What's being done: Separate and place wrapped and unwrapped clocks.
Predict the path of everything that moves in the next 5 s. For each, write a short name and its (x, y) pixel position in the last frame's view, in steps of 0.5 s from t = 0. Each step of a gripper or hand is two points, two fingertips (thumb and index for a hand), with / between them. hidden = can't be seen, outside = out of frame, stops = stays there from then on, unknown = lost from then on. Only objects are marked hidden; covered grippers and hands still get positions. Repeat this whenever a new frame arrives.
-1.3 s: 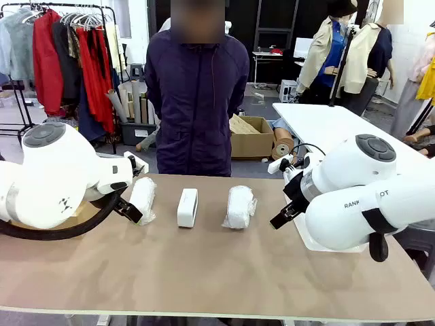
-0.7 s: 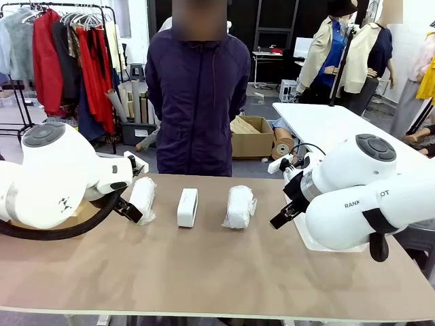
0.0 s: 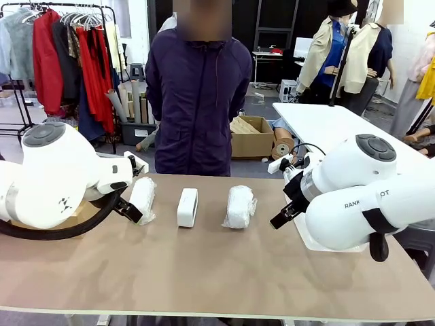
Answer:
hand on the left: outside outside outside (156, 175)/(151, 181) (158, 175)/(153, 181) (160, 175)/(155, 182) (166, 174)/(162, 180) stops
hand on the right: outside outside outside (233, 182)/(237, 190) (235, 181)/(239, 188) (237, 180)/(242, 187) (243, 179)/(247, 186) stops
robot's left gripper: (138, 221)/(116, 207) (138, 221)/(116, 207) (138, 223)/(117, 208) (143, 218)/(126, 200) (130, 201)/(123, 179) (123, 197)/(124, 175) (123, 196)/(124, 174) (124, 183)/(126, 163) (124, 165)/(127, 147) (110, 152)/(115, 136) (108, 151)/(115, 137)
robot's right gripper: (294, 210)/(273, 225) (294, 210)/(273, 225) (291, 211)/(271, 227) (276, 216)/(259, 234) (275, 202)/(266, 220) (269, 197)/(271, 214) (268, 196)/(270, 213) (269, 182)/(274, 199) (270, 162)/(276, 176) (277, 140)/(283, 153) (281, 139)/(285, 151)

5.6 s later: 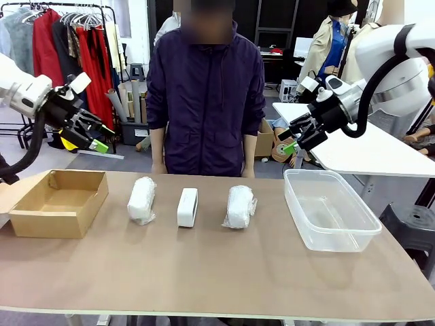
hand on the left: (166, 175)/(162, 182) (160, 175)/(156, 183) (157, 175)/(152, 184) stops
hand on the right: (242, 179)/(246, 186) (222, 166)/(222, 172) (209, 161)/(208, 168) (201, 161)/(201, 172) (196, 161)/(196, 173) (199, 159)/(199, 172) (202, 158)/(202, 170) (204, 158)/(204, 170) stops
robot's right gripper: (280, 139)/(285, 152) (280, 139)/(285, 152) (280, 139)/(285, 152) (280, 139)/(285, 152) (280, 139)/(285, 152) (280, 139)/(285, 152) (279, 139)/(283, 151) (259, 125)/(253, 133) (245, 140)/(227, 146) (226, 157)/(204, 165) (224, 159)/(202, 167)

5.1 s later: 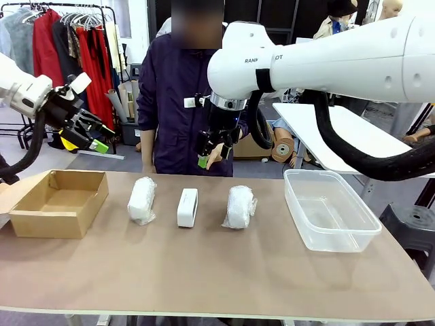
unwrapped white clock: (188, 207) (188, 207) (188, 207) (188, 207) (188, 207) (188, 207) (188, 207) (188, 207) (188, 207) (185, 205) (189, 195)
hand on the right: (207, 158)/(207, 170) (205, 158)/(207, 168) (209, 158)/(209, 169) outside outside outside outside outside outside outside (239, 174)/(243, 177)
robot's right gripper: (224, 158)/(202, 166) (213, 163)/(185, 168) (209, 179)/(178, 181) (211, 189)/(183, 190) (208, 200)/(181, 201) (203, 195)/(175, 195) (203, 200)/(175, 197) (196, 204)/(170, 199) (199, 207)/(175, 203) (193, 206)/(179, 204) (197, 196)/(183, 194)

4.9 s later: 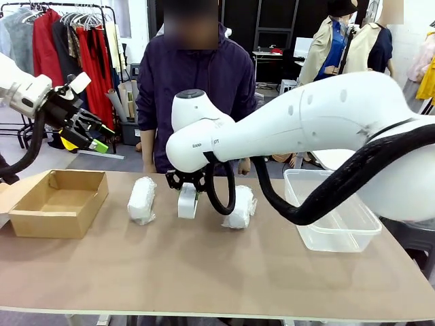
unwrapped white clock: (188, 199) (193, 179) (205, 149) (220, 128) (220, 128) (221, 128) (228, 123) (259, 132) (281, 156) (297, 161) (303, 164)
hand on the left: (156, 175)/(152, 183) (158, 175)/(154, 183) (162, 175)/(158, 182) (168, 173)/(164, 180) (171, 173)/(167, 180) (174, 174)/(170, 180) stops
hand on the right: (239, 173)/(244, 175) (237, 179)/(239, 185) (241, 180)/(243, 187) (245, 177)/(247, 185) (248, 178)/(250, 185) stops
robot's right gripper: (196, 199)/(182, 197) (200, 178)/(184, 178) (211, 148)/(194, 149) (225, 125)/(208, 126) (226, 126)/(209, 127) (226, 126)/(209, 127) (235, 120)/(217, 121) (265, 131)/(247, 130) (287, 153)/(270, 152) (310, 158)/(293, 156) (309, 161)/(292, 159)

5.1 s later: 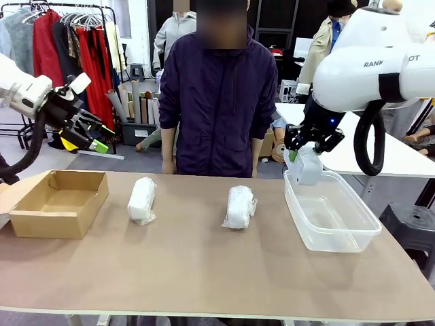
unwrapped white clock: (303, 164) (308, 167) (322, 179) (327, 187) (329, 192) (330, 200) (330, 209) (330, 215) stops
robot's right gripper: (309, 161)/(292, 159) (315, 164)/(298, 162) (328, 176)/(313, 174) (333, 185)/(318, 183) (332, 186)/(318, 184) (336, 199)/(322, 197) (333, 205)/(319, 204) (334, 210)/(320, 209) (337, 213)/(318, 211) (342, 211)/(315, 209) (344, 196)/(317, 193)

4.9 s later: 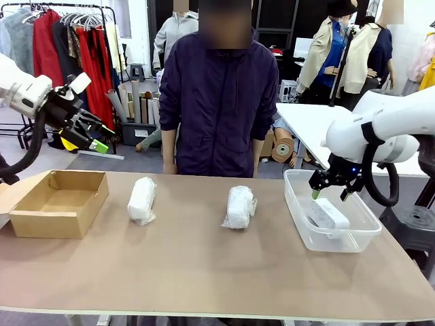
hand on the left: (177, 175)/(173, 181) (177, 175)/(173, 181) (177, 175)/(173, 181) (177, 175)/(173, 181) (177, 175)/(173, 181) (177, 175)/(172, 181) (174, 174)/(170, 180) (170, 174)/(166, 180) (165, 171)/(161, 178) (159, 163)/(153, 173) (154, 156)/(146, 168)
hand on the right: (252, 179)/(254, 186) (252, 178)/(254, 186) (252, 178)/(254, 186) (252, 178)/(254, 185) (253, 178)/(255, 185) (252, 178)/(255, 185) (250, 178)/(252, 185) (245, 177)/(248, 185) (241, 177)/(244, 185) (237, 177)/(239, 184) (234, 177)/(236, 184)
robot's right gripper: (343, 199)/(316, 196) (344, 198)/(317, 194) (334, 185)/(311, 186) (316, 161)/(310, 166) (318, 150)/(332, 161) (312, 131)/(324, 143) stops

